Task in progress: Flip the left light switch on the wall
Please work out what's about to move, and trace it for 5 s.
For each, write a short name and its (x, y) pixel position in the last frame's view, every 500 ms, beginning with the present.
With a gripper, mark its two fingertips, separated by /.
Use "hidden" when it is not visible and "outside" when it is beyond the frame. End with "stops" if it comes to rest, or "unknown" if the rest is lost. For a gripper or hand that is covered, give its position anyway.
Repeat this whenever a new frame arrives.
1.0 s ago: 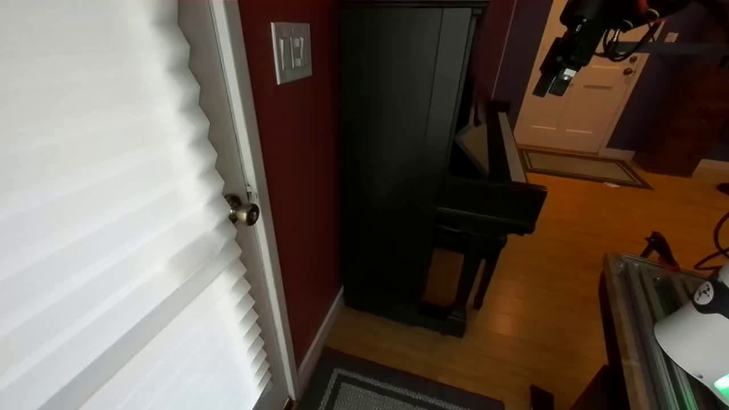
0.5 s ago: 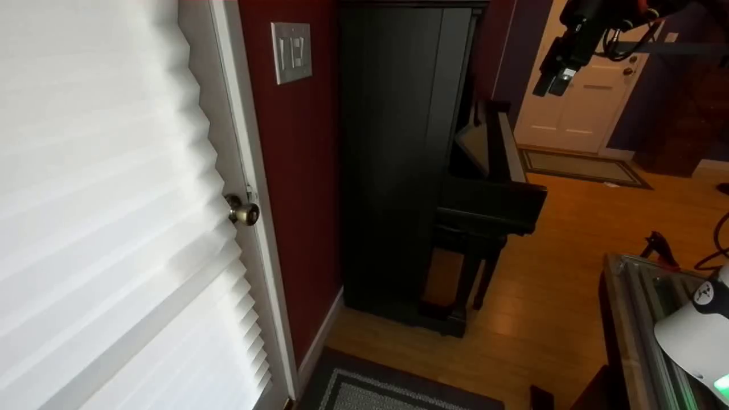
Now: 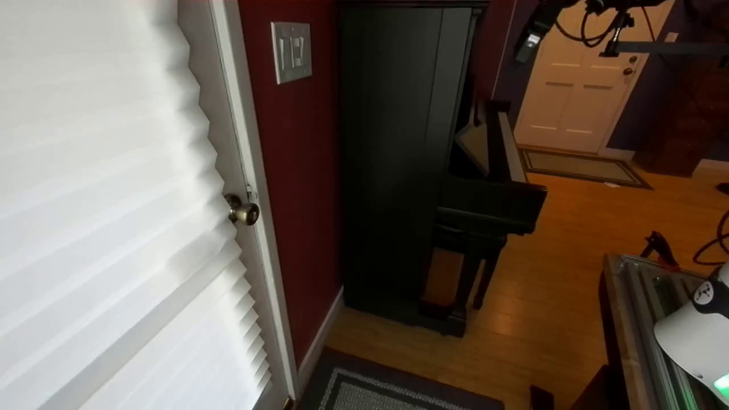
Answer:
gripper: (510, 74)/(519, 66) (444, 44)/(438, 18) (404, 64)/(383, 40) (400, 66)/(379, 43) (386, 62)/(364, 39) (367, 62)/(352, 53) (328, 54)/(326, 52) (307, 56)/(307, 55) (293, 52)/(293, 52) (289, 50)/(289, 50) (293, 57)/(292, 57)

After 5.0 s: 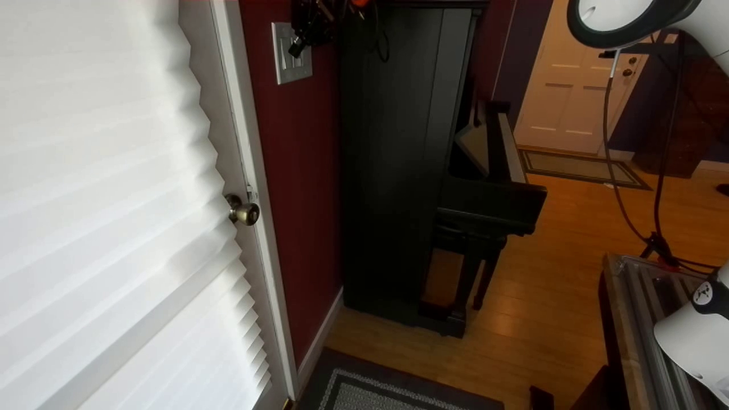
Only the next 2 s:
gripper: (293, 57)/(292, 57) (313, 65)/(313, 65) (338, 68)/(338, 68) (344, 53)/(344, 53) (345, 47)/(344, 47)

